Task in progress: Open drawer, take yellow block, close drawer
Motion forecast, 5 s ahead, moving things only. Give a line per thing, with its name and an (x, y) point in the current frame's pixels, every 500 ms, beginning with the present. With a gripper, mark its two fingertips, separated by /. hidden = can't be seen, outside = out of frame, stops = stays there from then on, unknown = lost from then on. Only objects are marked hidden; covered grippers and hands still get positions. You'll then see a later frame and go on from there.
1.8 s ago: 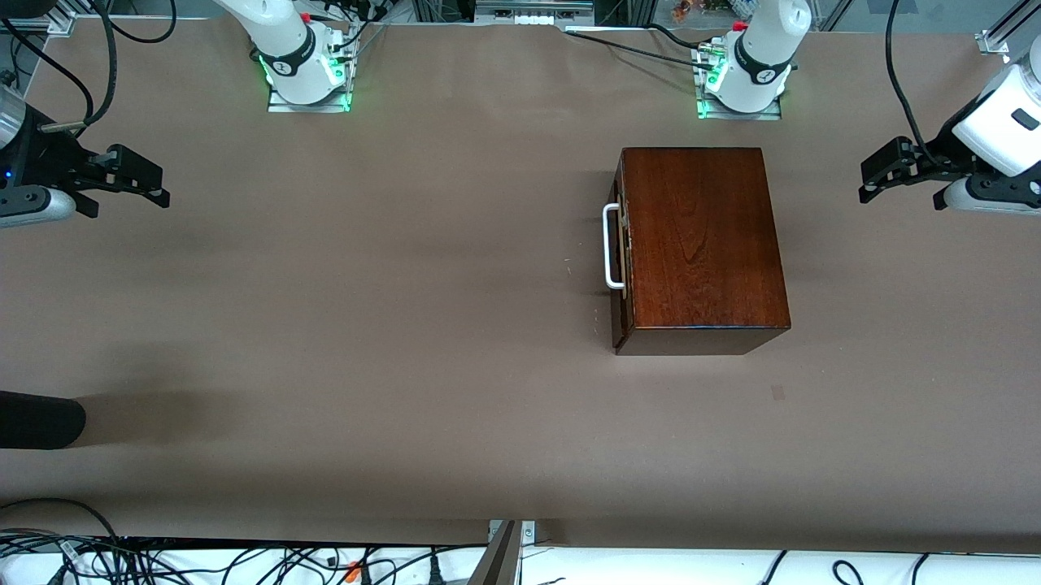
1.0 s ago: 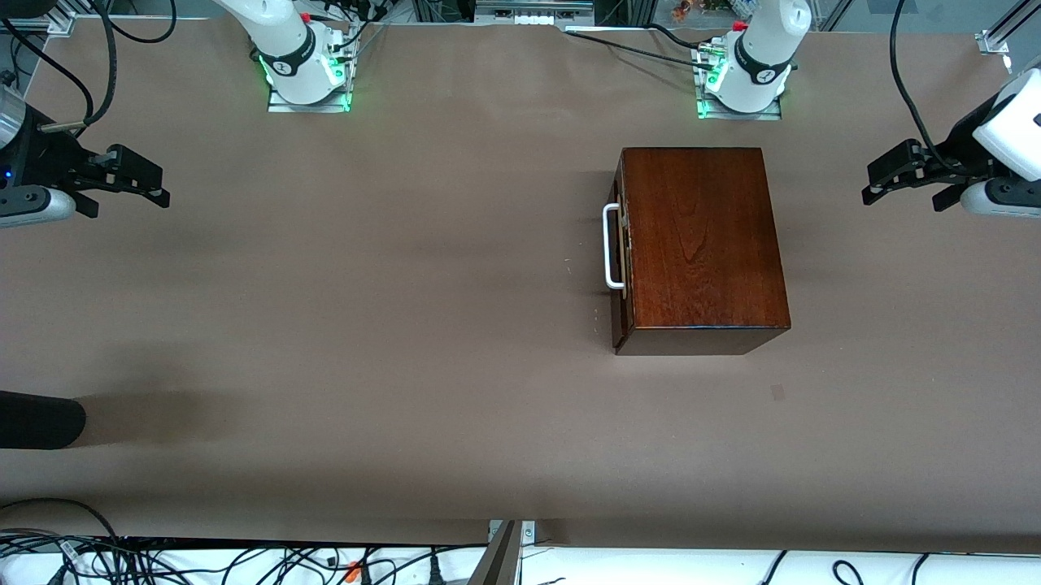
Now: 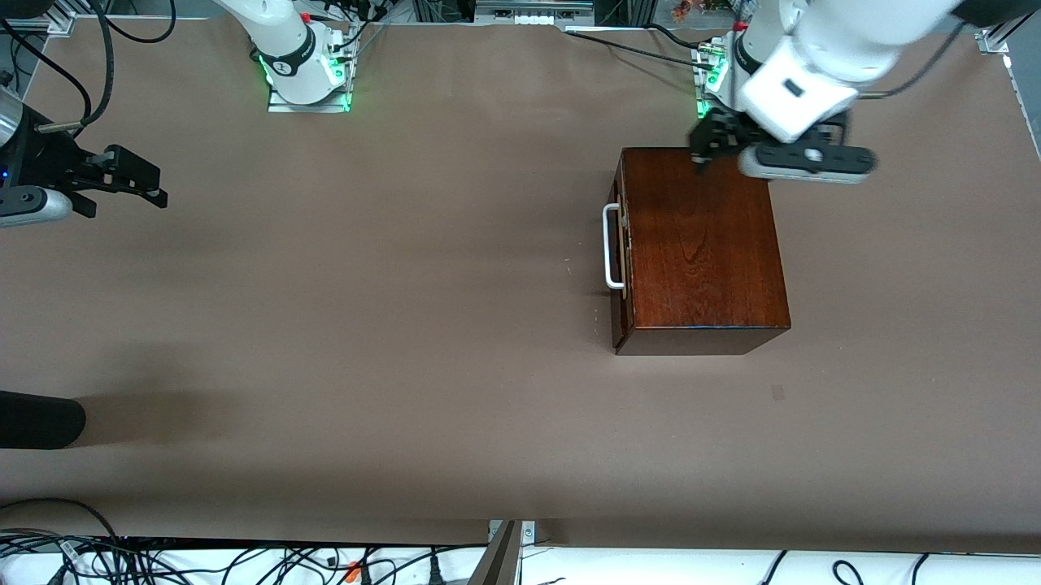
wooden drawer with white handle: (690, 249) (690, 249) (690, 249) (690, 249) (690, 249) (690, 249) (690, 249) (689, 249) (683, 249) (674, 249) (666, 249)
robot's left gripper: (701, 168)/(766, 173) (585, 162)/(645, 161) (540, 205)/(593, 201) (554, 239)/(602, 236) (568, 251)/(615, 249) (568, 253)/(614, 251) (569, 259)/(614, 255) (565, 259)/(610, 255) (560, 257)/(604, 254) (549, 256)/(594, 254) (540, 256)/(584, 254)

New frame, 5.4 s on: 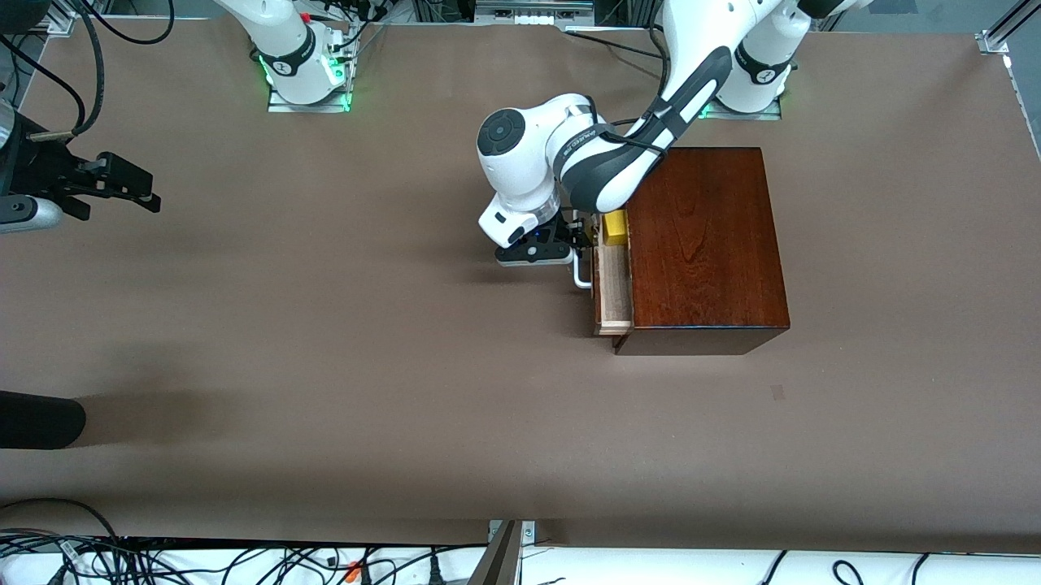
wooden drawer with white handle: (659, 249) (647, 249) (641, 249) (634, 249) (626, 249) (615, 249) stops
yellow block: (618, 226) (607, 226) (600, 226) (593, 226) (585, 226) (574, 226) (566, 228) hidden (566, 228) stops
robot's left gripper: (533, 256)/(578, 254) (522, 253)/(567, 250) (510, 246)/(555, 243) (507, 246)/(552, 243) (501, 246)/(546, 243) (481, 244)/(526, 243) (478, 241)/(526, 238) (572, 224)/(631, 222) (710, 212)/(775, 209) (793, 205)/(860, 203) (864, 184)/(932, 187)
robot's right gripper: (91, 213)/(155, 206) (91, 213)/(155, 206) (90, 213)/(155, 206) (90, 213)/(155, 206) (90, 213)/(155, 206) (90, 213)/(155, 206) (90, 213)/(154, 206) (90, 213)/(154, 206) (108, 219)/(171, 210) (210, 223)/(271, 203) (350, 200)/(396, 160)

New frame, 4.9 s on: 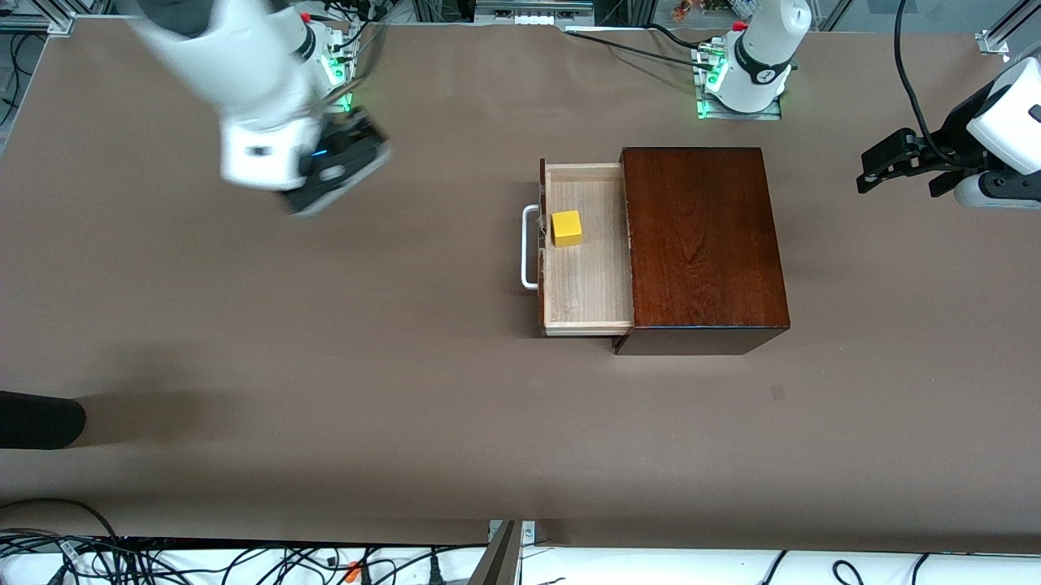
yellow block: (566, 228) (566, 228) (566, 228) (566, 228) (566, 228) (566, 228) (566, 228) (566, 228) (560, 210) (520, 219) (365, 273)
robot's left gripper: (864, 185)/(932, 187) (861, 187)/(929, 190) (859, 185)/(927, 194) (857, 186)/(925, 196) (858, 189)/(926, 197) (859, 189)/(926, 197) (859, 189)/(926, 198) (858, 189)/(925, 198) (857, 191)/(924, 199) (849, 202)/(915, 210) (811, 207)/(875, 220)
robot's right gripper: (320, 200)/(371, 165) (475, 218)/(497, 169) (549, 213)/(554, 165) (562, 227)/(559, 183) (567, 241)/(563, 199) (569, 242)/(567, 201) (568, 248)/(566, 208) (568, 243)/(567, 219) (565, 226)/(565, 201) (511, 232)/(517, 203) (362, 296)/(384, 269)

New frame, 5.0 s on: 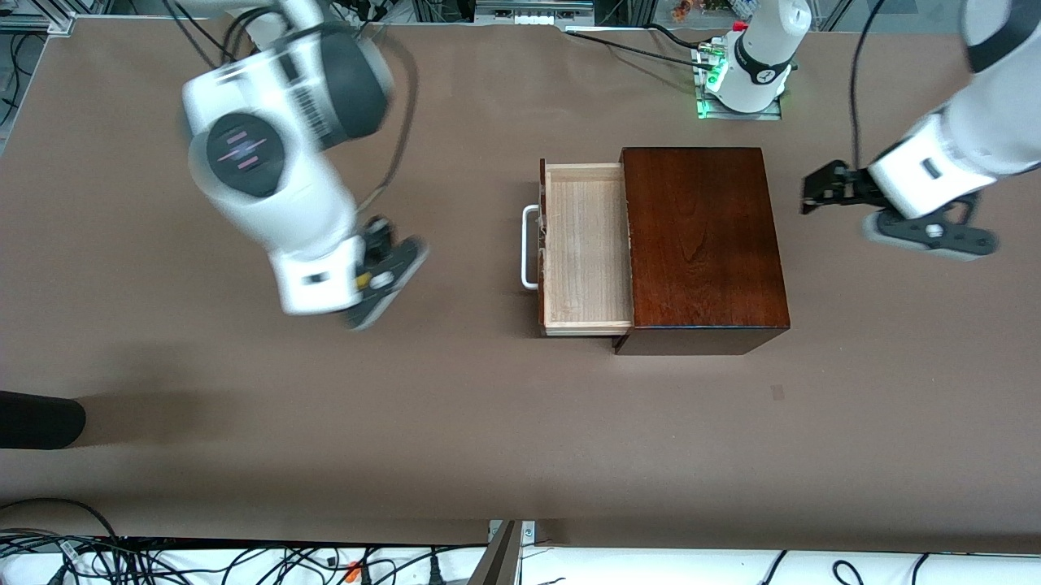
wooden drawer with white handle: (607, 249) (607, 249) (607, 249) (607, 249) (607, 249) (607, 249) (607, 249) (608, 249) (626, 250) (652, 250) (659, 250)
yellow block: (368, 273) (248, 286) (220, 284) (246, 282) (269, 277) (277, 279) stops
robot's left gripper: (812, 206)/(876, 220) (722, 190)/(784, 216) (593, 147)/(644, 185) (500, 146)/(518, 190) (499, 195)/(497, 238) (510, 213)/(505, 255) (524, 223)/(521, 264) (537, 224)/(534, 266) (552, 227)/(552, 270) (577, 239)/(580, 284) (582, 240)/(586, 285)
robot's right gripper: (364, 296)/(387, 269) (227, 301)/(257, 281) (190, 292)/(221, 278) (226, 281)/(254, 274) (252, 277)/(278, 274) (263, 284)/(288, 281) (260, 287)/(294, 283) (230, 285)/(276, 280) (153, 237)/(209, 230) (106, 193)/(168, 185) (101, 193)/(165, 185)

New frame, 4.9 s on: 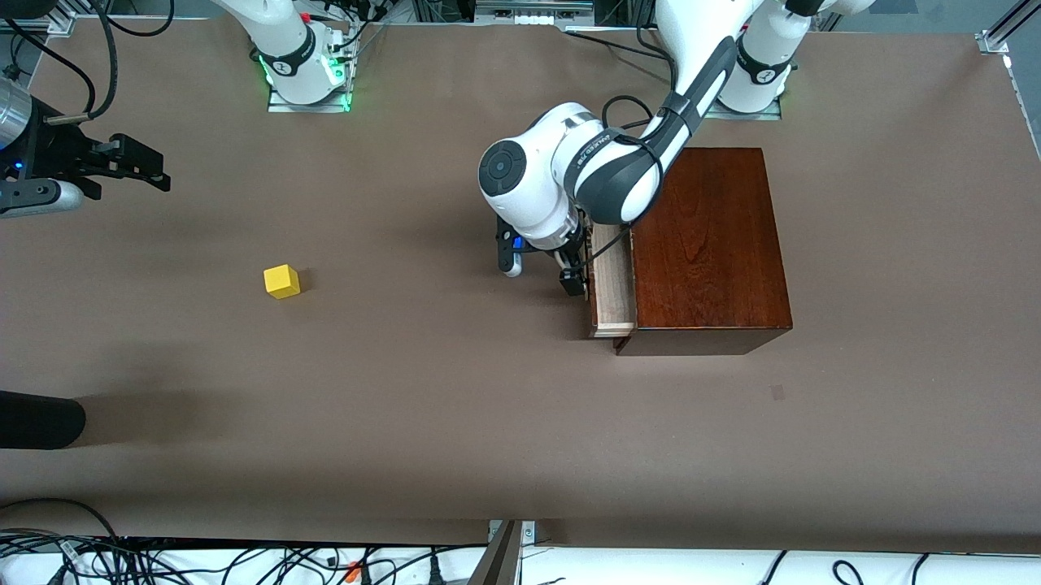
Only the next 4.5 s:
wooden drawer with white handle: (657, 250) (669, 250) (676, 250) (684, 249) stops
robot's left gripper: (582, 240)/(586, 285) (594, 242)/(598, 286) (602, 237)/(603, 282) (614, 239)/(617, 284) (622, 241)/(626, 286) (599, 239)/(612, 281) (571, 218)/(610, 252) (665, 227)/(730, 246) (794, 212)/(866, 214) (845, 196)/(914, 199)
robot's right gripper: (102, 193)/(165, 185) (87, 192)/(154, 186) (86, 200)/(152, 194) stops

